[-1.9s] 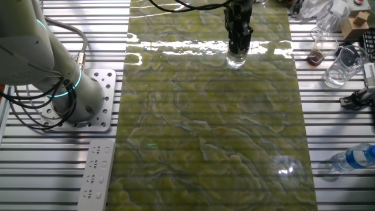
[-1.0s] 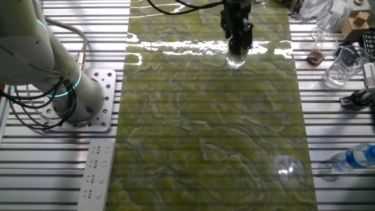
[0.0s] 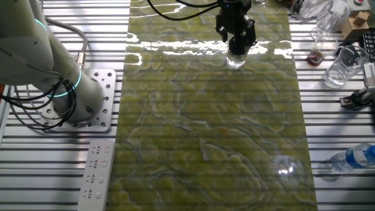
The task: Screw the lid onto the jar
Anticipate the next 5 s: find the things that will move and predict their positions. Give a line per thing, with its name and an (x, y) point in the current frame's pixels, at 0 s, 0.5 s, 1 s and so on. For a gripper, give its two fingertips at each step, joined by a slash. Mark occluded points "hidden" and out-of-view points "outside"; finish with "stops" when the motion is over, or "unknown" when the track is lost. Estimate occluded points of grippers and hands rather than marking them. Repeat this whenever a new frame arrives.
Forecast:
gripper: (226, 42)/(246, 51) (227, 42)/(248, 50) (228, 41)/(249, 51) (229, 41)/(247, 51) (231, 42)/(245, 50) (233, 41)/(244, 52) (234, 40)/(242, 53) (235, 39)/(242, 52) stops

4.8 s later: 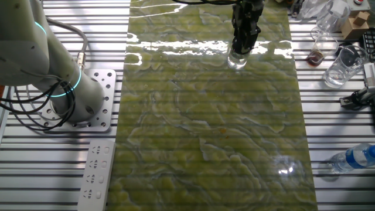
gripper: (237, 37)/(243, 50) (237, 38)/(242, 51) (237, 38)/(241, 52) (239, 38)/(240, 52) (241, 38)/(238, 52) (241, 39)/(237, 53) (239, 38)/(237, 55) (236, 32)/(238, 57) (235, 29)/(243, 54) (235, 31)/(244, 50) (232, 32)/(245, 55)

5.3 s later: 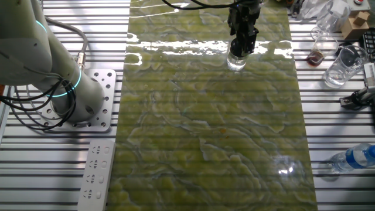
gripper: (233, 35)/(245, 55) (234, 37)/(243, 55) (234, 38)/(242, 55) (235, 40)/(241, 53) (235, 40)/(241, 53) (234, 40)/(240, 54) (233, 39)/(242, 57) (235, 41)/(241, 56) (236, 41)/(240, 56) (238, 41)/(239, 56) (240, 41)/(237, 56)

